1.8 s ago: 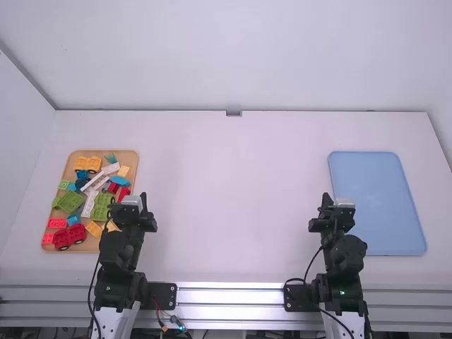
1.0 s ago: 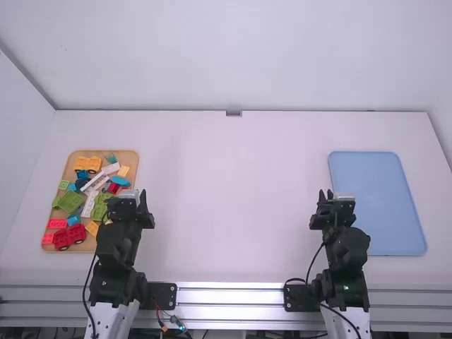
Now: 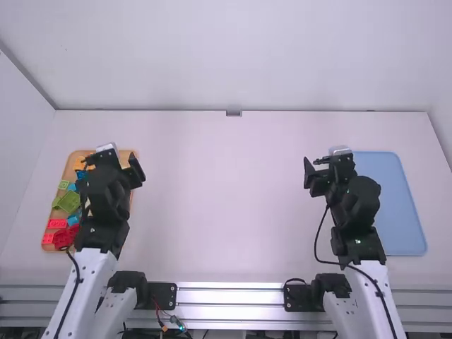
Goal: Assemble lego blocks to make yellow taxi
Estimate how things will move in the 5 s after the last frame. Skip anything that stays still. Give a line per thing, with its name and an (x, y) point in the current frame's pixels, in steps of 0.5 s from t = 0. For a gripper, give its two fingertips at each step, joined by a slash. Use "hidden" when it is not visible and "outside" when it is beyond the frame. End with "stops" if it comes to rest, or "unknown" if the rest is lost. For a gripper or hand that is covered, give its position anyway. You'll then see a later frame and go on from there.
yellow wheeled car base: (88, 165) (88, 165) (88, 165) (88, 165) (88, 165) (85, 162) (81, 160) (78, 157) (131, 163) (185, 170) (224, 192)
robot's left gripper: (107, 162)/(132, 155) (86, 139)/(114, 123) (83, 152)/(103, 132) (80, 165)/(93, 142) (89, 174)/(98, 152) (90, 176)/(96, 156) (89, 173)/(94, 158) (82, 167)/(89, 153) (99, 153)/(111, 143) (173, 161)/(190, 164) (217, 191)/(222, 206)
robot's right gripper: (305, 159)/(331, 153) (296, 145)/(328, 136) (293, 142)/(327, 132) (283, 146)/(315, 135) (283, 146)/(314, 135) (283, 146)/(314, 135) (283, 147)/(314, 136) (283, 147)/(314, 135) (283, 147)/(314, 135) (283, 150)/(313, 139) (280, 153)/(310, 141)

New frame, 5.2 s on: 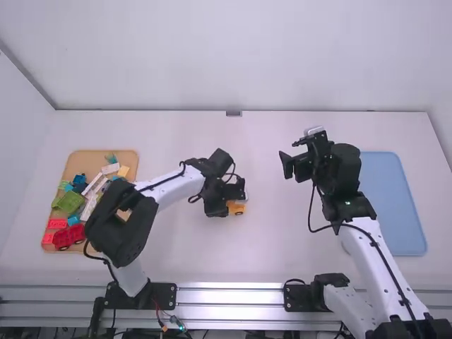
robot's left gripper: (222, 199)/(224, 215) (227, 198)/(226, 214) (226, 191)/(227, 217) (167, 149)/(193, 160) (109, 166)/(137, 156) (112, 159)/(131, 158) (120, 161)/(131, 162) (122, 165)/(133, 166) (121, 171)/(131, 172) (121, 170)/(128, 170) (135, 157)/(142, 158)

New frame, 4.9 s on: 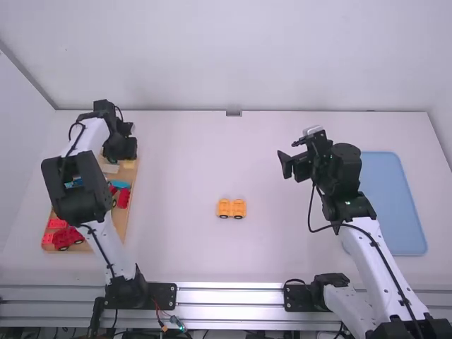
small pale yellow brick: (129, 164) hidden hidden (198, 206) (198, 206) (198, 206) (198, 206) (198, 206) (198, 205) (206, 202) (219, 202)
robot's left gripper: (127, 158)/(135, 158) (190, 181)/(193, 187) (203, 203)/(202, 211) (206, 191)/(206, 217) (192, 180)/(194, 204) (199, 189)/(198, 216) (201, 194)/(200, 219) (201, 200)/(201, 212) (201, 201)/(201, 208) (206, 196)/(206, 203) (222, 200)/(222, 207)
robot's right gripper: (278, 152)/(308, 140) (278, 154)/(307, 141) (278, 156)/(307, 144) (278, 156)/(307, 144) (278, 157)/(307, 145) (263, 178)/(283, 154) (246, 215)/(249, 187) (244, 215)/(247, 186) (240, 218)/(243, 189) (237, 219)/(239, 192) (231, 221)/(233, 195)

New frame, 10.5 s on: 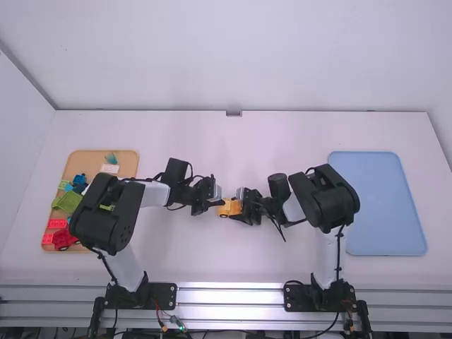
robot's left gripper: (224, 203)/(224, 203) (227, 207)/(227, 207) (228, 206)/(228, 206) (227, 204)/(227, 204) (192, 152)/(211, 177) (129, 167)/(160, 166) (93, 221)/(117, 199) (105, 230)/(119, 217) (110, 225)/(116, 219) (109, 232)/(122, 219) (113, 227)/(119, 221)
robot's right gripper: (230, 216)/(232, 200) (230, 216)/(231, 201) (230, 216)/(232, 201) (230, 215)/(232, 200) (229, 216)/(231, 199) (231, 220)/(239, 195) (245, 200)/(258, 174) (241, 198)/(254, 171) stops

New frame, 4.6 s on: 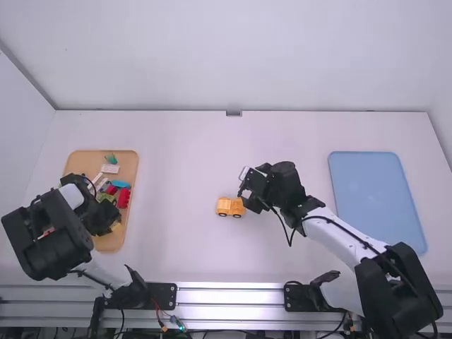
small pale yellow brick: (114, 225) (115, 225) hidden hidden hidden hidden hidden (261, 209) stops
robot's left gripper: (111, 231)/(120, 221) (114, 228)/(119, 222) (150, 183)/(157, 181) (221, 176)/(227, 180) (259, 198)/(260, 205) (258, 205)/(259, 212) (259, 195)/(260, 221) (259, 176)/(261, 204) (224, 165)/(230, 195) (212, 183)/(219, 212) (222, 189)/(222, 218)
robot's right gripper: (242, 196)/(255, 169) (241, 194)/(255, 168) (255, 186)/(278, 164) (288, 185)/(323, 177) (310, 187)/(347, 190) (308, 187)/(345, 189) (306, 188)/(344, 189) (304, 185)/(341, 182) (271, 189)/(294, 168) (261, 211)/(269, 185) (260, 213)/(262, 192)

